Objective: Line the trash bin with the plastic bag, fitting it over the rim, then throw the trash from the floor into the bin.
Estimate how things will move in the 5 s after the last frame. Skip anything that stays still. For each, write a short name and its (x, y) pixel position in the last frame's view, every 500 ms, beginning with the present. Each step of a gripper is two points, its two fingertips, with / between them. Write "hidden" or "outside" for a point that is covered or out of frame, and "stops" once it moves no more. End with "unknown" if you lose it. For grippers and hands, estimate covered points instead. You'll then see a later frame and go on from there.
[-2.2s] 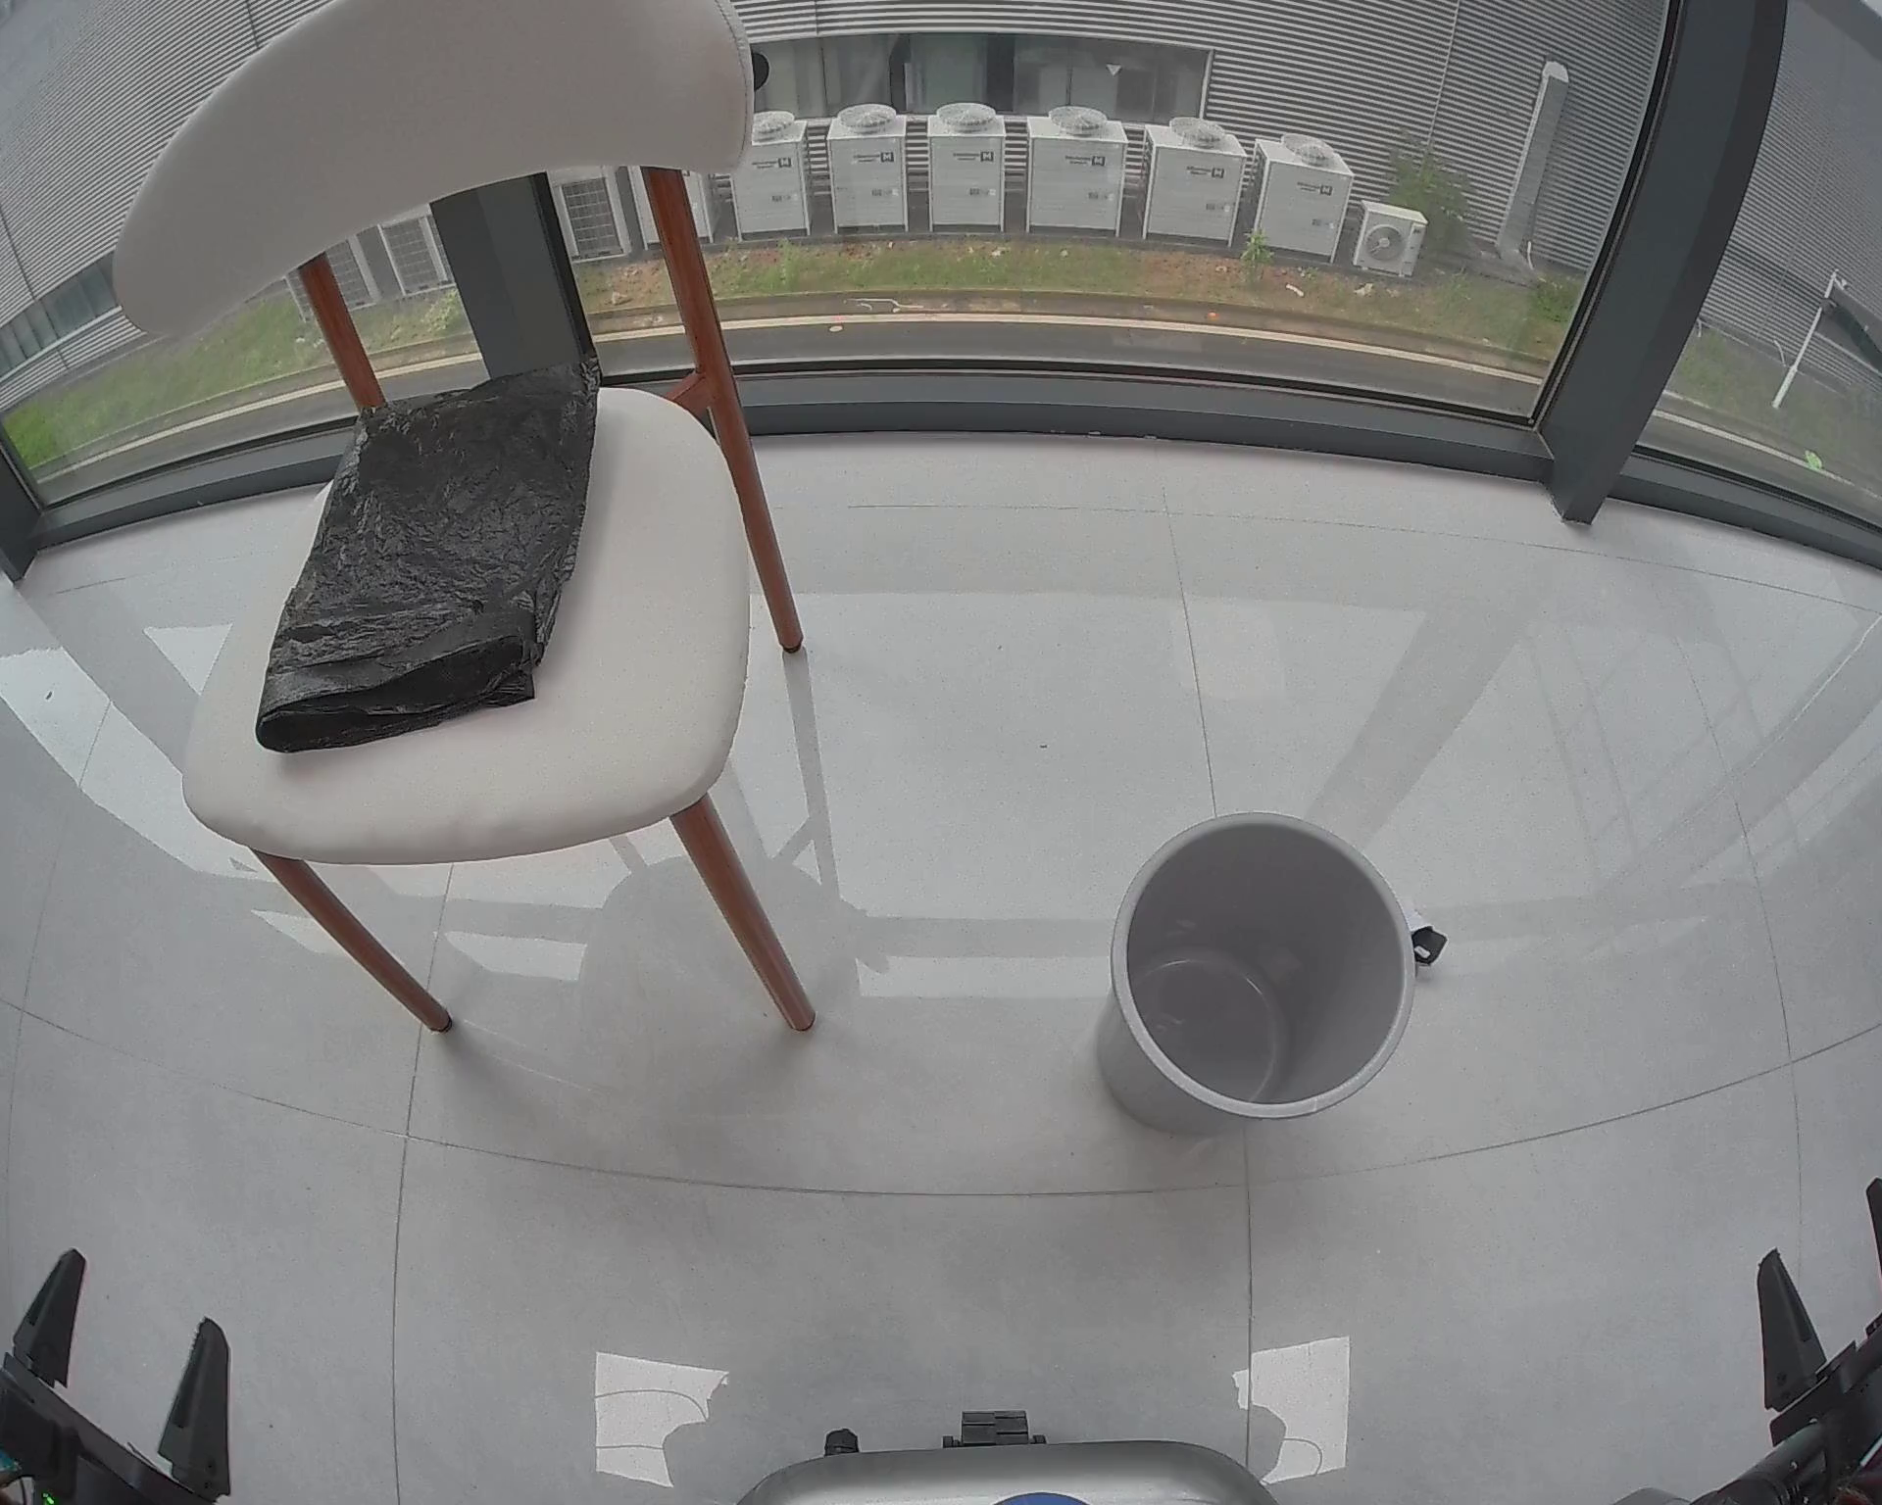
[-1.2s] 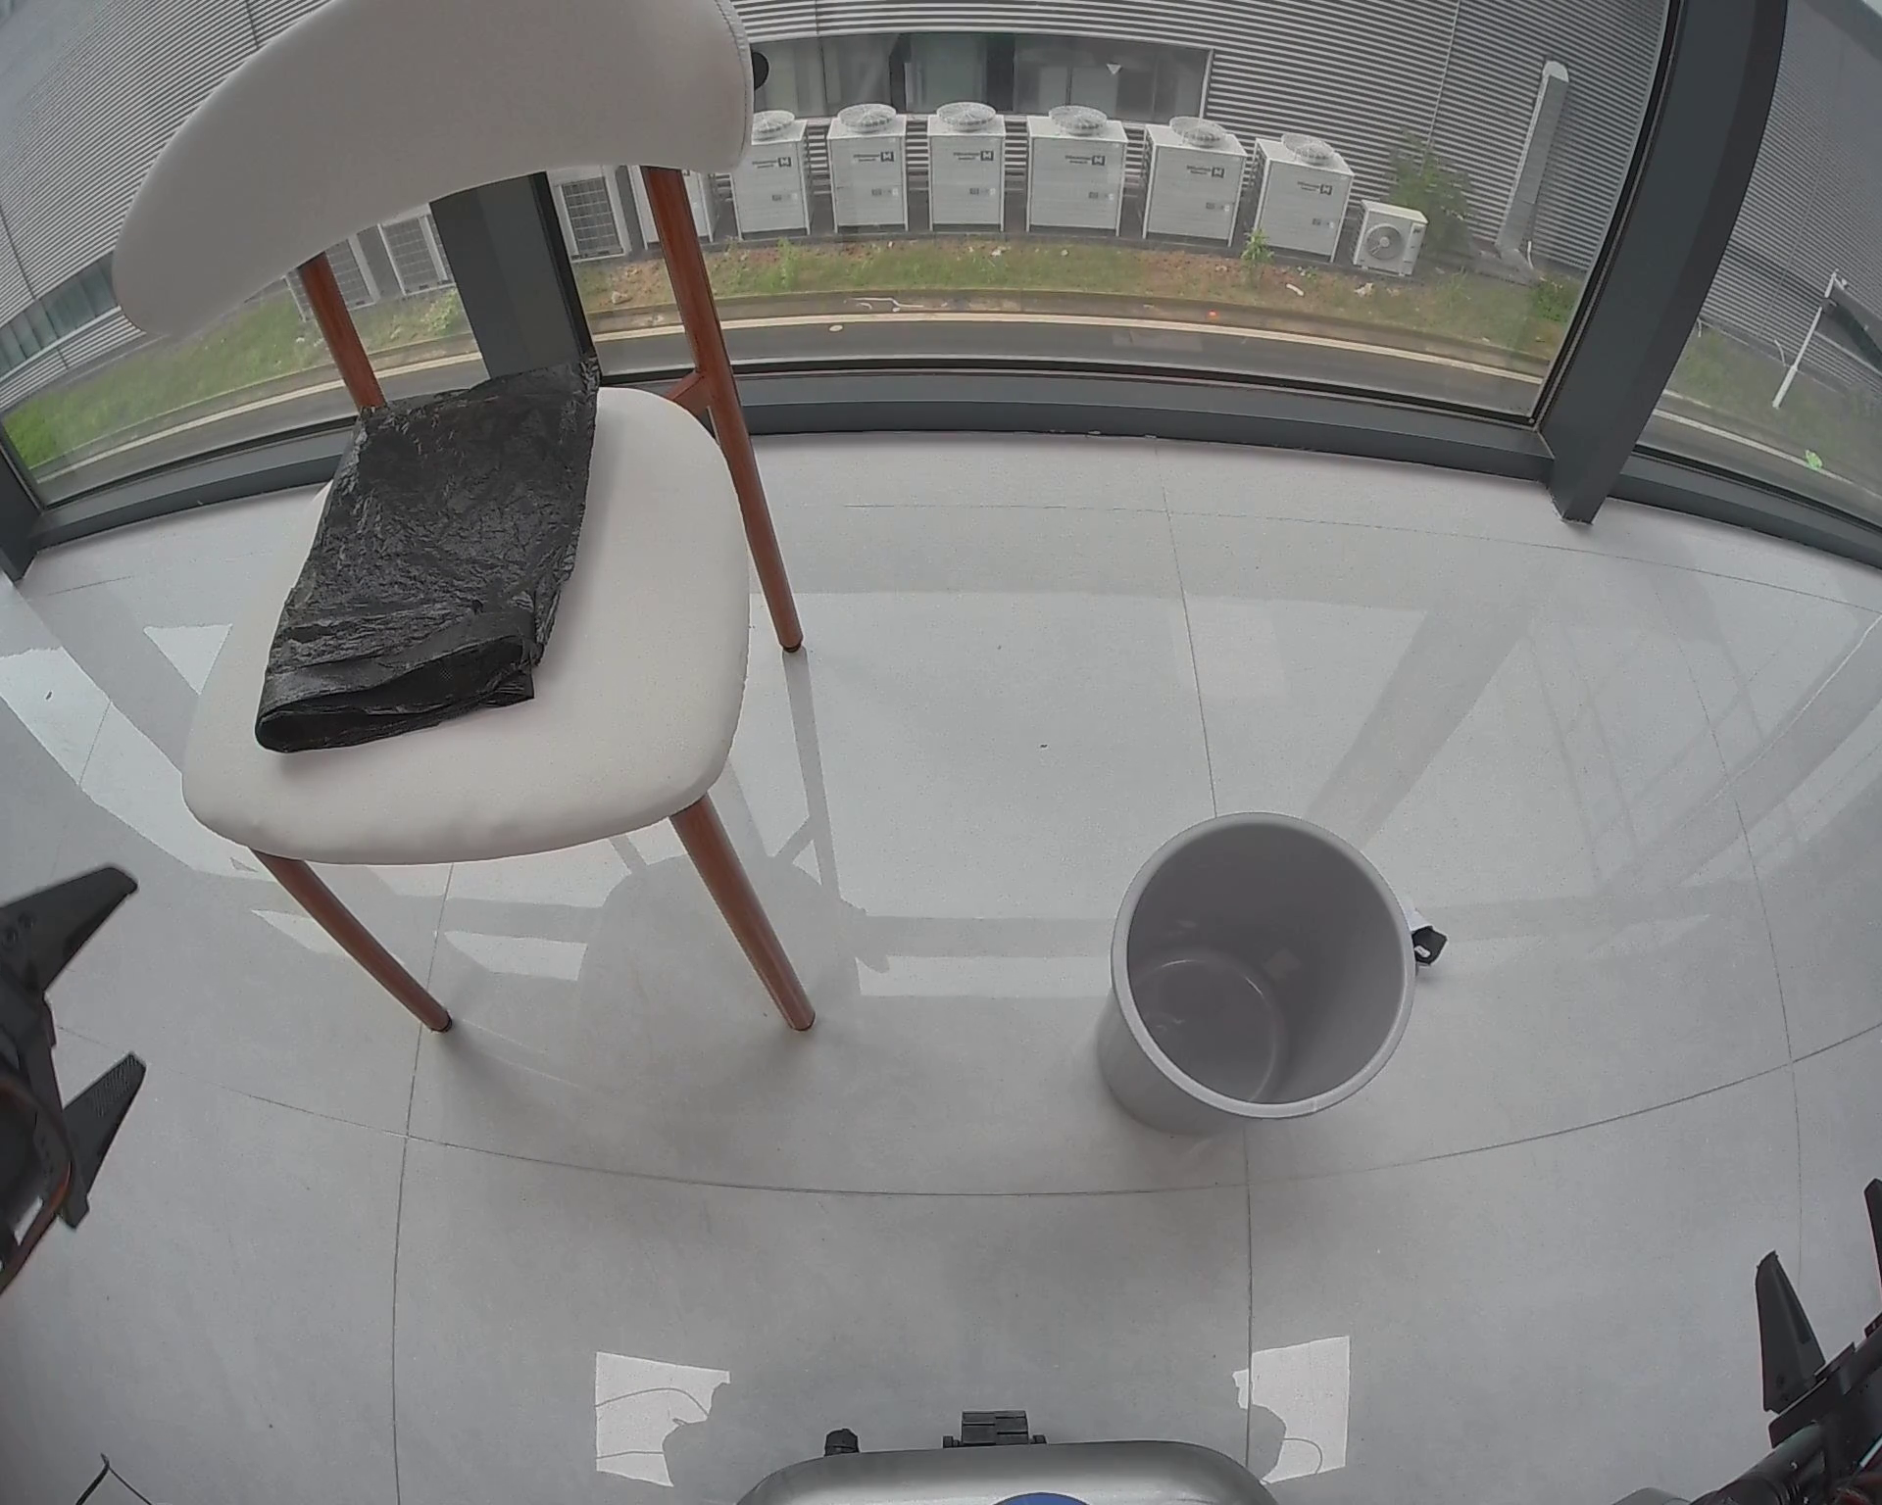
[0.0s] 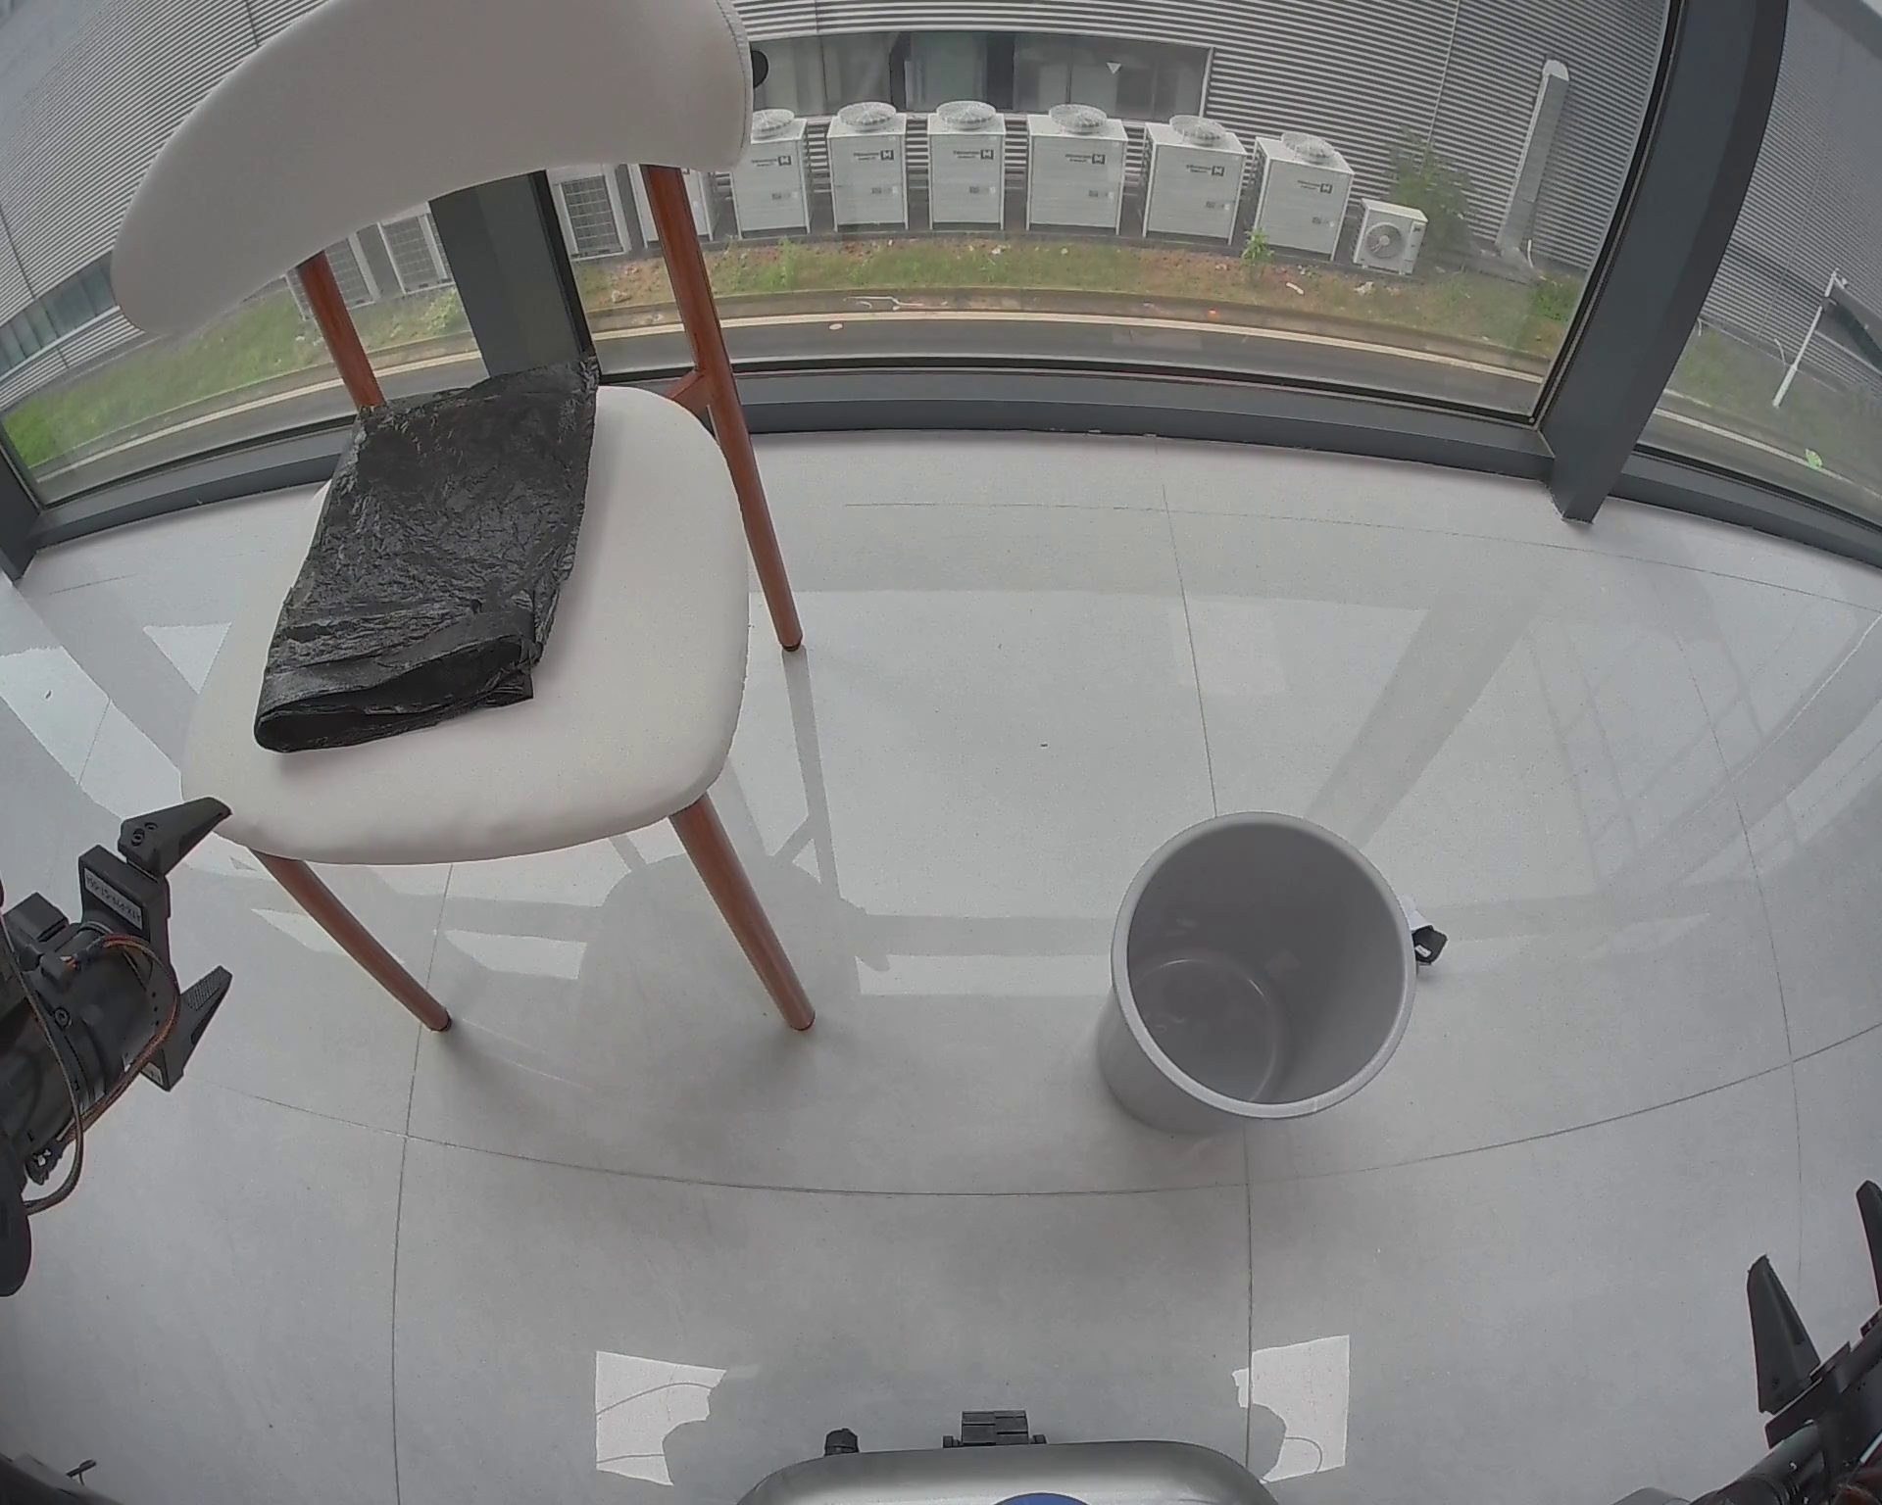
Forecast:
black plastic bag: (435, 559) (435, 559) (429, 572) (403, 635) (398, 651) (397, 653) (397, 653) (397, 653) (395, 660) (382, 703) (367, 755)
white chair with wooden legs: (476, 488) (476, 488) (472, 497) (450, 538) (445, 548) (444, 550) (444, 550) (444, 550) (442, 553) (430, 577) (417, 607)
robot's left gripper: (216, 969)/(215, 812) (239, 1007)/(237, 853) (261, 1012)/(260, 859) (262, 1003)/(261, 849) (221, 966)/(216, 809) (173, 944)/(164, 789) (186, 946)/(177, 801) (192, 954)/(184, 810) (189, 951)/(181, 807) (185, 950)/(177, 805) (127, 956)/(124, 815)

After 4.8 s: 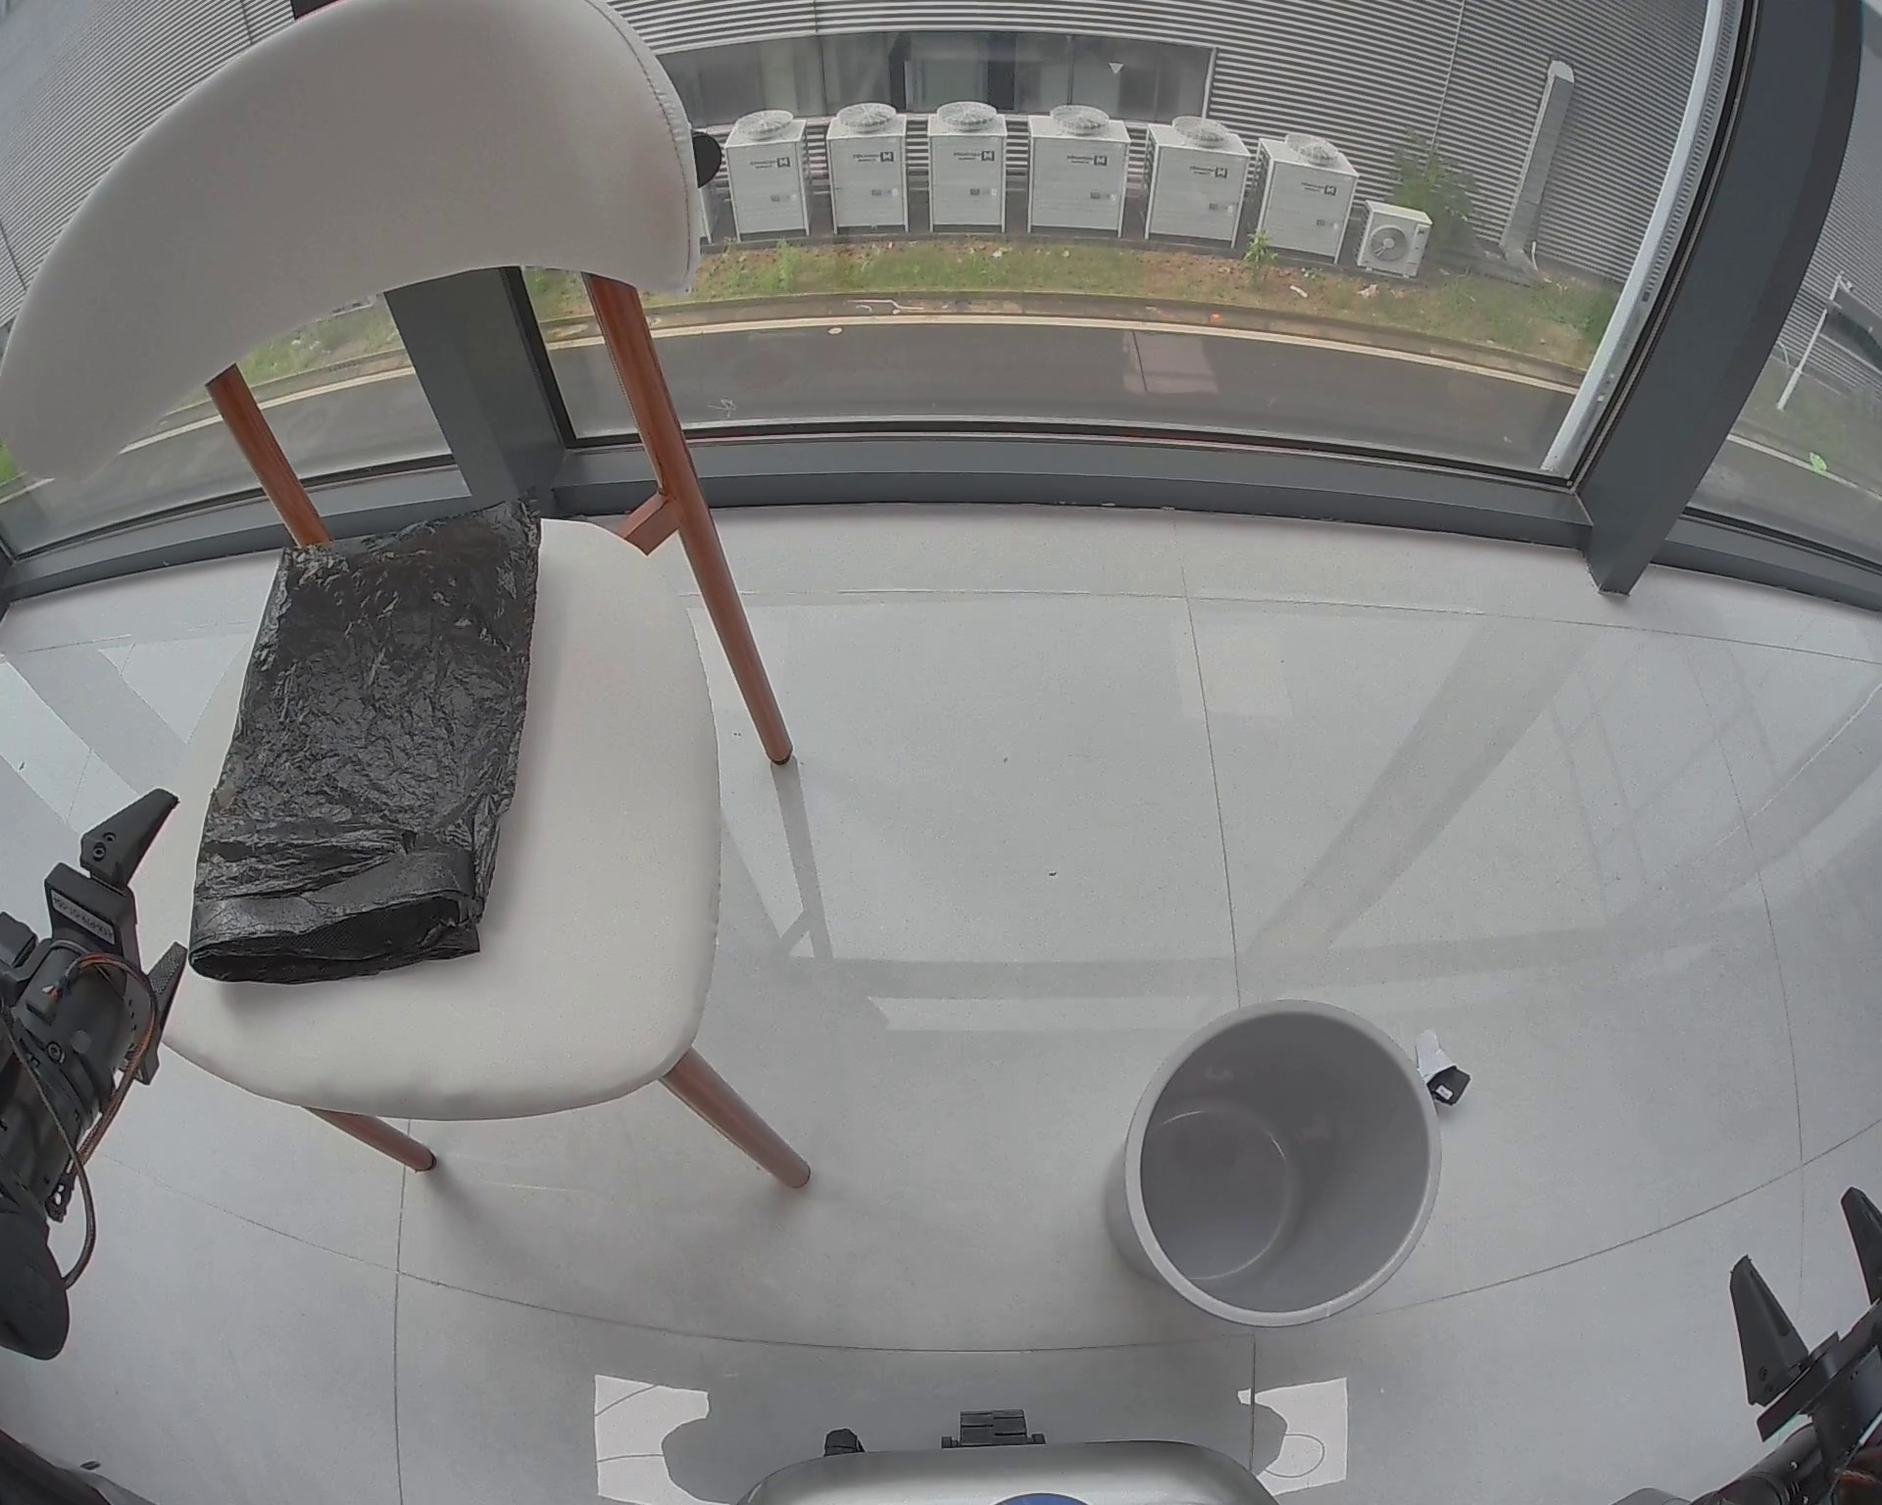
black plastic bag: (368, 752) (365, 760) (365, 761) (365, 761) (368, 761) (371, 761) (409, 752) (421, 748) (440, 747) (461, 747) (523, 794)
white chair with wooden legs: (418, 605) (415, 610) (415, 611) (415, 611) (415, 611) (418, 611) (450, 600) (460, 595) stops
robot's left gripper: (169, 947)/(160, 801) (123, 970)/(127, 841) (155, 949)/(156, 828) (177, 944)/(176, 824) (209, 941)/(210, 821) (239, 959)/(242, 839) (294, 966)/(300, 847) (308, 966)/(315, 850) (317, 957)/(322, 851) (296, 858)/(294, 851) (323, 874)/(318, 868)

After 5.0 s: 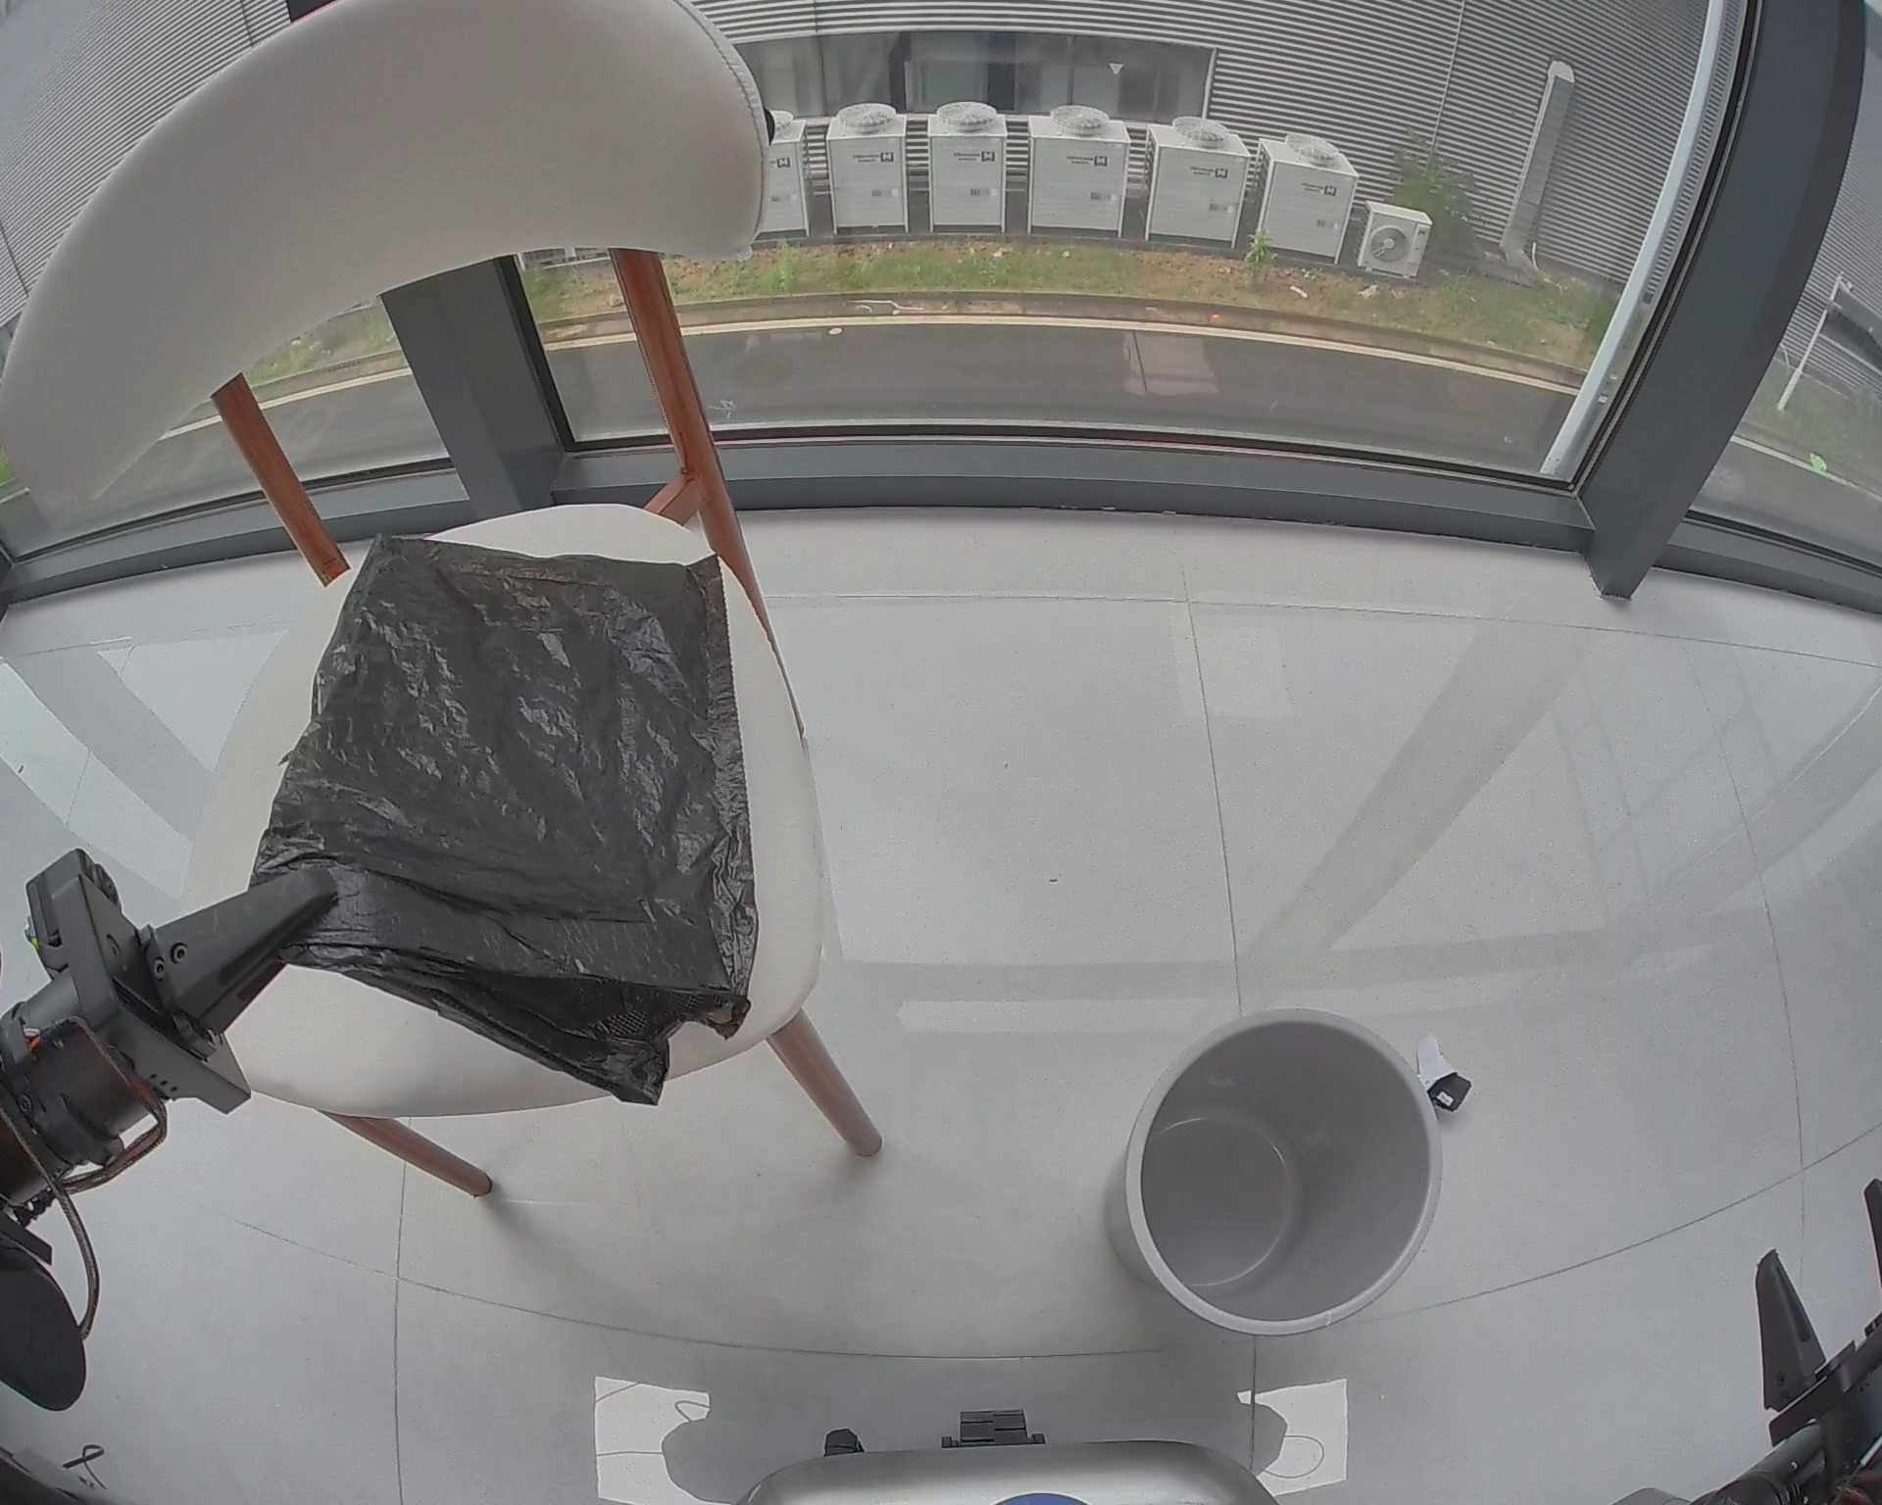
black plastic bag: (523, 794) (484, 848) (439, 884) (406, 902) (419, 970) (454, 1040) (534, 1067) (571, 1062) (597, 1049) (626, 1024) (620, 1081)
white chair with wooden legs: (470, 591) (470, 591) (463, 593) (393, 608) (309, 617) (234, 626) (196, 638) (194, 626) (200, 608) (215, 589) (237, 598)
robot's left gripper: (323, 874)/(318, 868) (237, 833)/(228, 825) (167, 866)/(155, 857) (162, 870)/(151, 861) (159, 939)/(146, 930) (155, 1035)/(141, 1027) (200, 1100)/(184, 1089) (303, 1003)/(291, 991) (357, 980)/(347, 969) (378, 988)/(369, 978) (414, 1036)/(404, 1026)
robot's right gripper: (1774, 1258)/(1871, 1194) (1775, 1258)/(1872, 1193) (1775, 1258)/(1872, 1193) (1775, 1258)/(1872, 1193) (1775, 1258)/(1872, 1193) (1774, 1259)/(1872, 1193) (1822, 1212)/outside (1723, 1155)/(1749, 1067) (1486, 1023)/(1545, 977) (1351, 1063)/(1439, 1012) (1292, 1188)/(1393, 1082)

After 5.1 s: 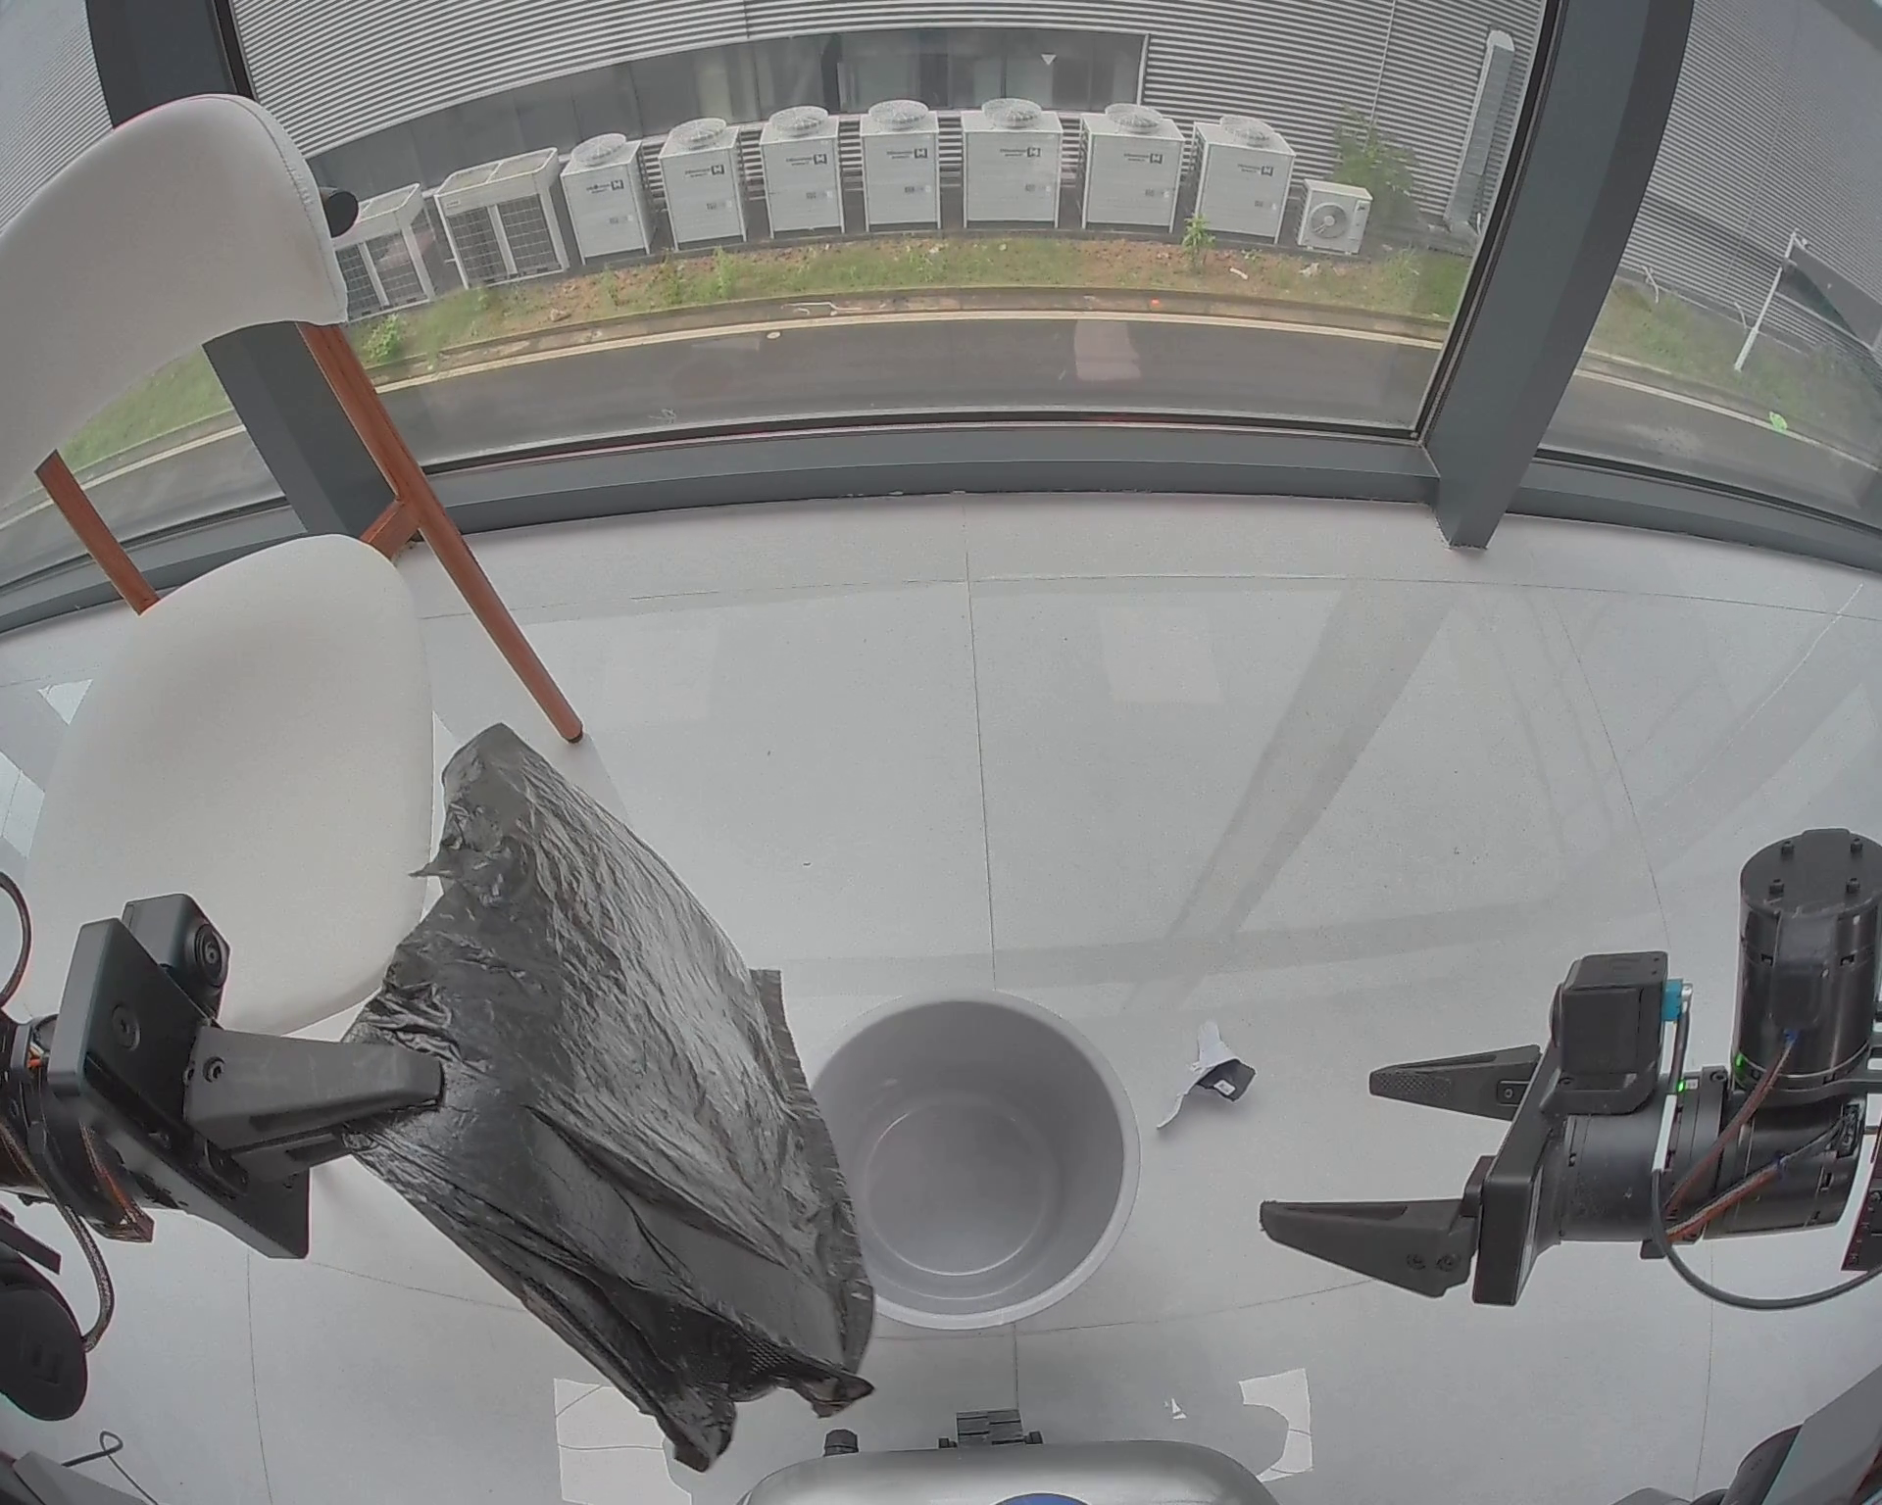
black plastic bag: (617, 1094) (717, 1076) (699, 914) (693, 865) (763, 877) (873, 928) (982, 979) (1040, 997) (1063, 1017) (1087, 1074) (1112, 1132)
robot's left gripper: (432, 1058)/(422, 1048) (515, 1104)/(507, 1098) (560, 884)/(557, 874) (635, 792)/(635, 781) (884, 939)/(892, 934) (1020, 990)/(1028, 983) (1063, 1018)/(1072, 1011) (1104, 1043)/(1113, 1036) (1104, 1069)/(1113, 1062) (1102, 1118)/(1111, 1112) (1066, 1165)/(1075, 1159)
robot's right gripper: (1278, 1208)/(1382, 1086) (1252, 1232)/(1357, 1093) (1238, 1231)/(1346, 1111) (1223, 1232)/(1332, 1117) (1170, 1257)/(1278, 1109) (1198, 1219)/(1311, 1069) (1197, 1230)/(1306, 1078) (1175, 1201)/(1287, 1054) (1225, 1115)/(1238, 1098) (1202, 1188)/(1208, 1179) (1189, 1222)/(1195, 1214)

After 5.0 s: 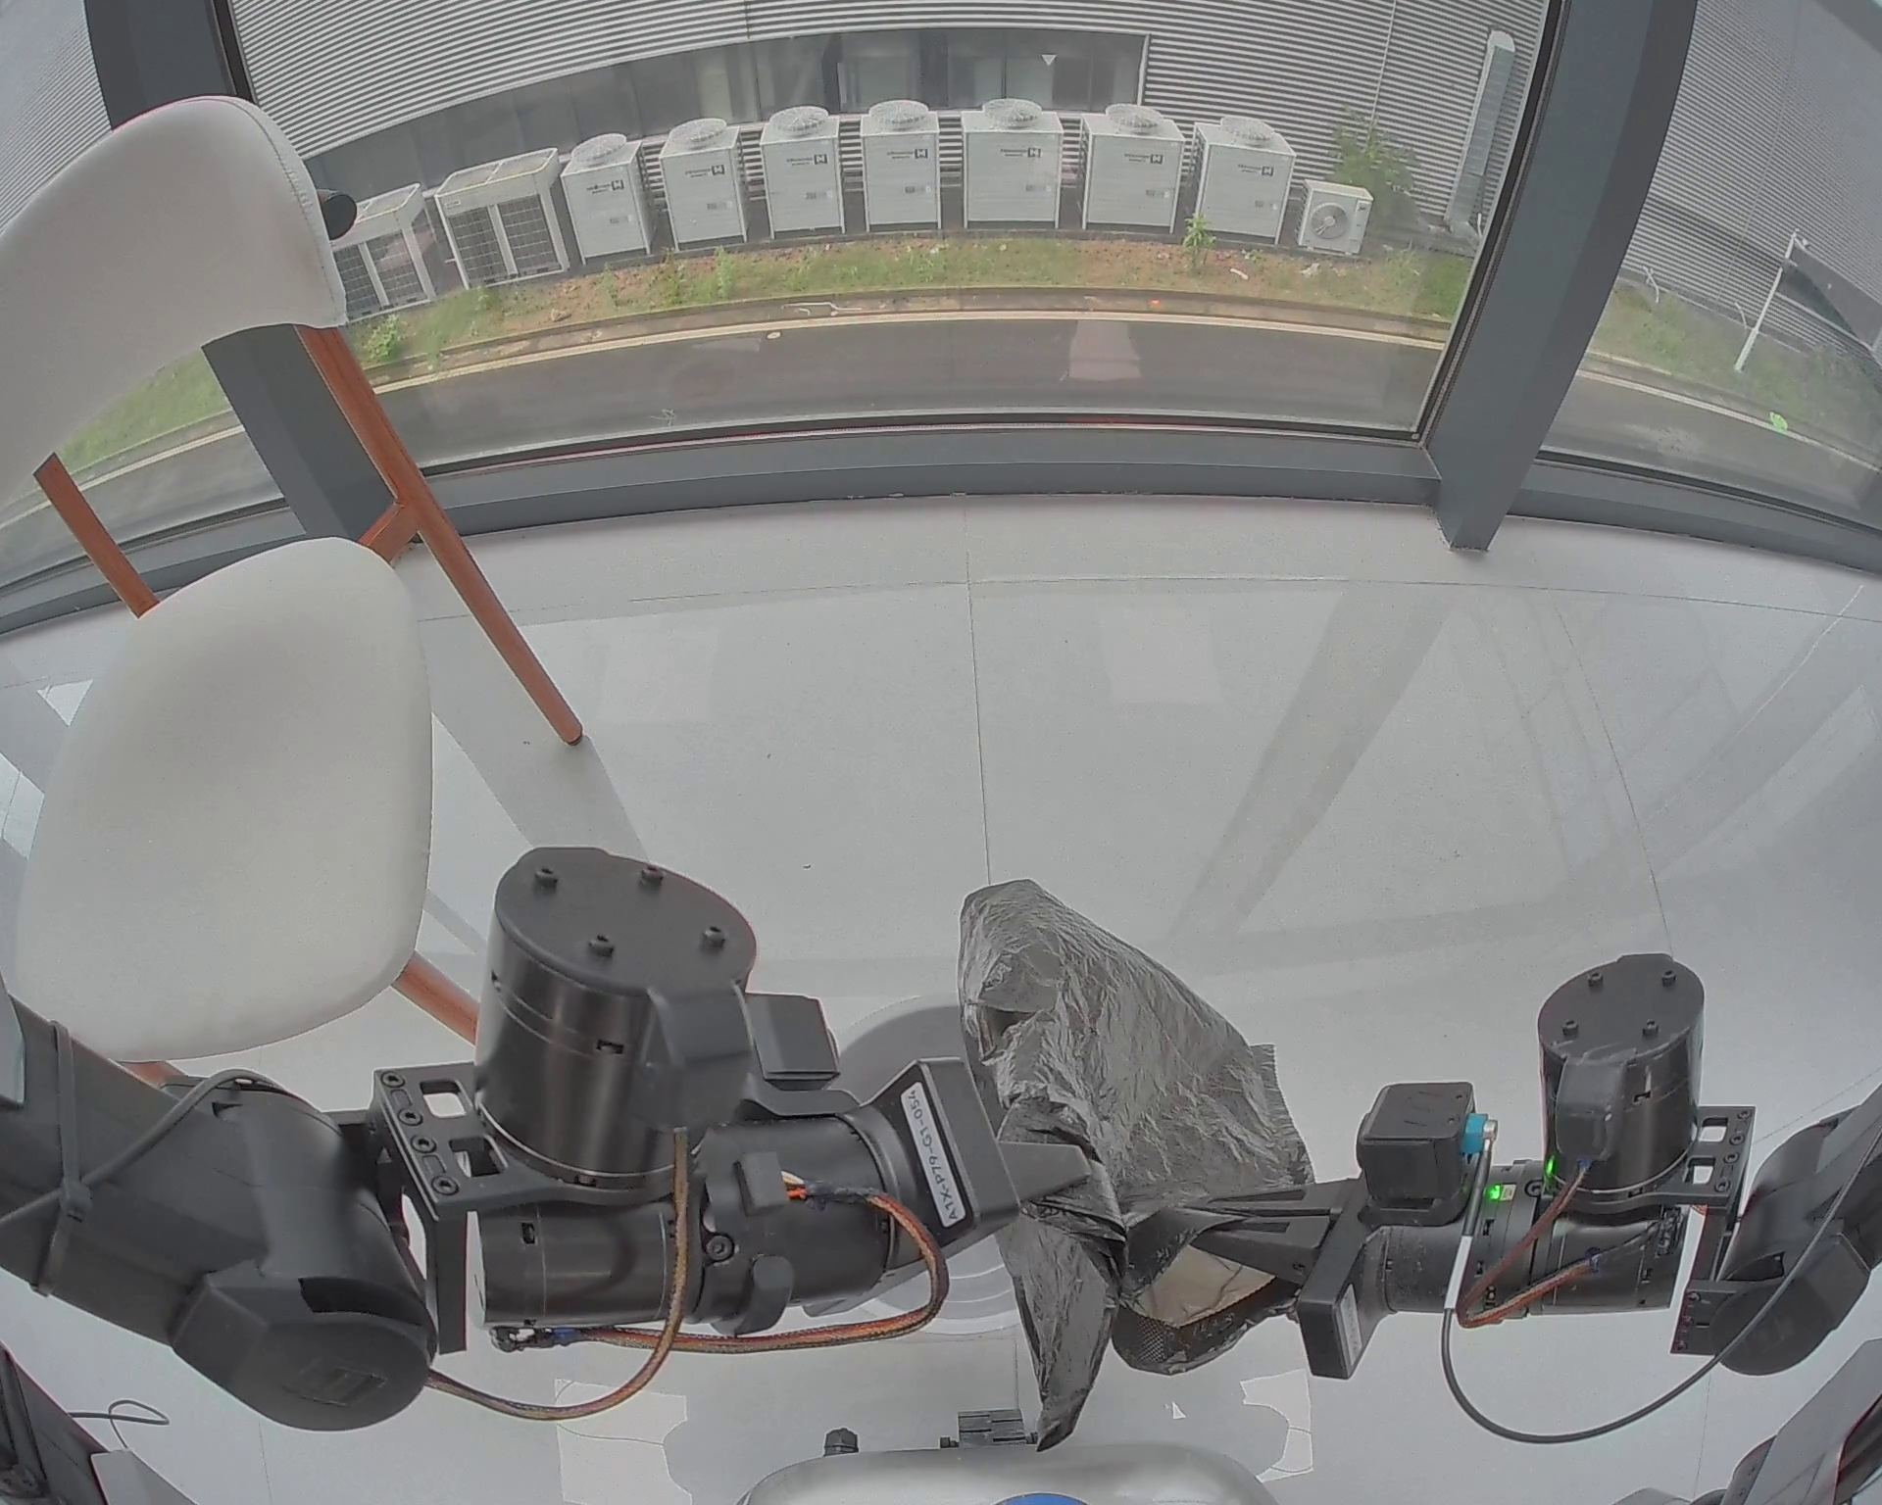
black plastic bag: (1112, 1132) (1103, 1161) (1009, 1190) (970, 1167) (937, 1158) (906, 1148) (888, 1142) (896, 1133) (909, 1126) (929, 1123) (953, 1117)
robot's left gripper: (1066, 1165)/(1075, 1159) (1025, 1163)/(1033, 1158) (922, 1169)/(930, 1164) (893, 1146)/(901, 1140) (853, 1128)/(860, 1121) (794, 1120)/(801, 1114) (776, 1129)/(784, 1124) (764, 1138)/(772, 1133) (794, 1148)/(802, 1143) (826, 1149)/(834, 1145) (850, 1175)/(858, 1171)
robot's right gripper: (1189, 1222)/(1195, 1214) (1103, 1266)/(1109, 1259) (1035, 1311)/(1042, 1303) (962, 1286)/(968, 1279) (900, 1279)/(906, 1273) (828, 1272)/(835, 1266) (783, 1294)/(789, 1289) (772, 1283)/(780, 1279) (848, 1279)/(855, 1275) (897, 1223)/(903, 1220) (943, 1246)/(978, 1225)

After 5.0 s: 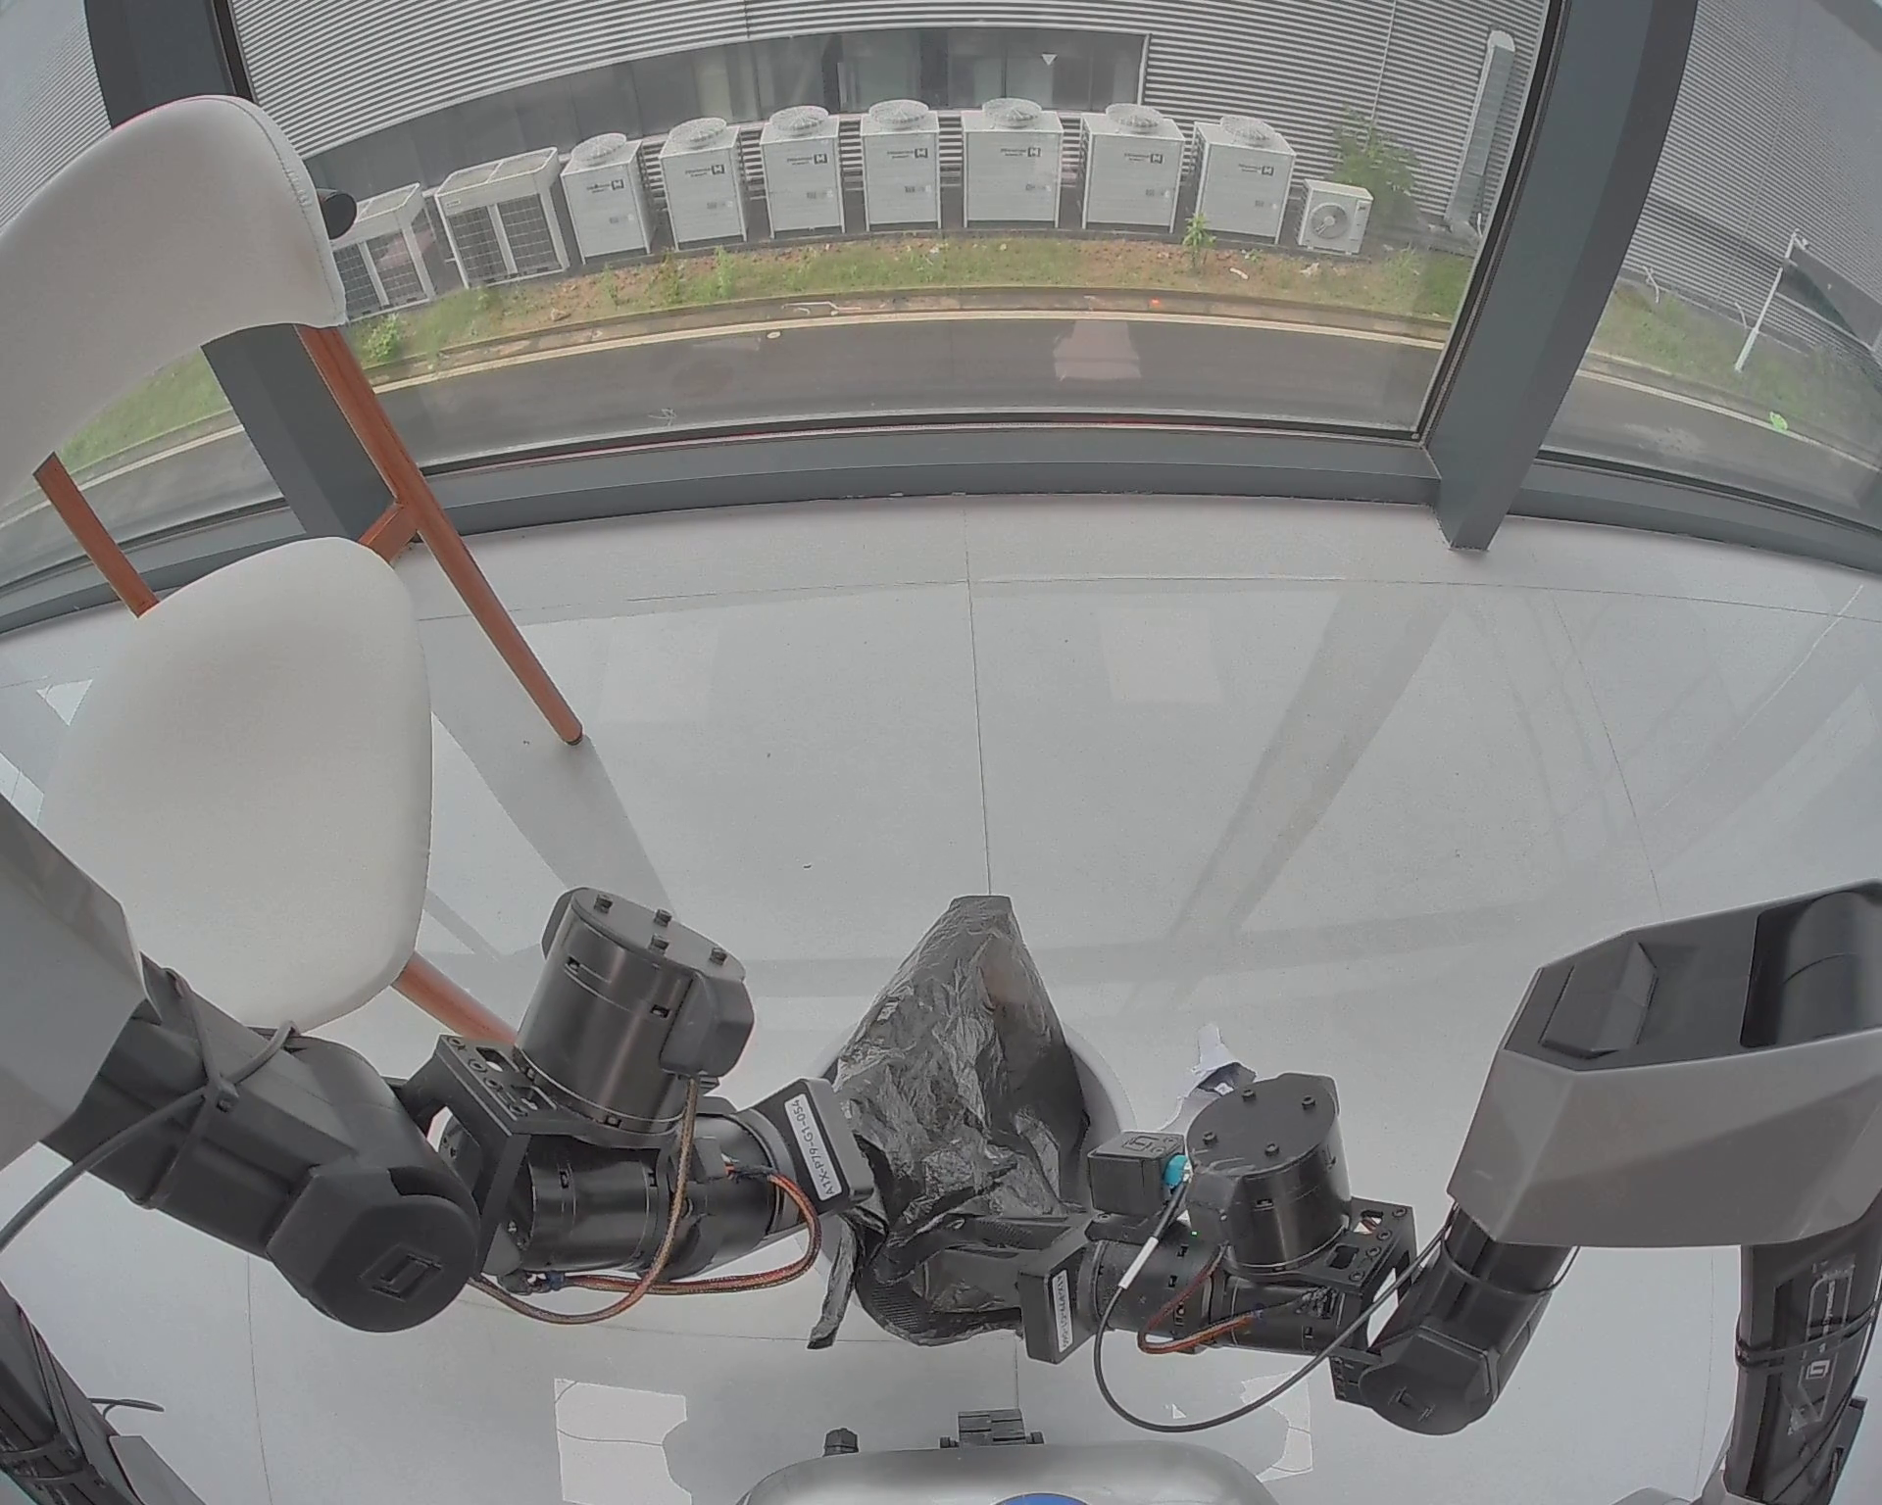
black plastic bag: (953, 1117) (949, 1124) (945, 1131) (941, 1138) (952, 1151) (963, 1177) (968, 1209) (967, 1231) (966, 1233) (974, 1167) (976, 1170)
robot's left gripper: (850, 1175)/(858, 1171) (850, 1174)/(858, 1170) (856, 1179)/(864, 1175) (877, 1201)/(885, 1197) (886, 1213)/(895, 1209) (923, 1260)/(932, 1257) (924, 1281)/(933, 1278) (922, 1278)/(932, 1275) (905, 1248)/(914, 1245) (888, 1191)/(897, 1187) (895, 1231)/(903, 1226)
robot's right gripper: (943, 1246)/(978, 1225) (944, 1297)/(1047, 1219) (950, 1056)/(1055, 1025) (927, 930)/(963, 926) (903, 931)/(907, 930) (909, 928)/(914, 928) (893, 999)/(897, 998) (943, 1130)/(947, 1128) (959, 1160)/(963, 1159) (1053, 1045)/(1056, 1043) (1079, 1011)/(1082, 1010)

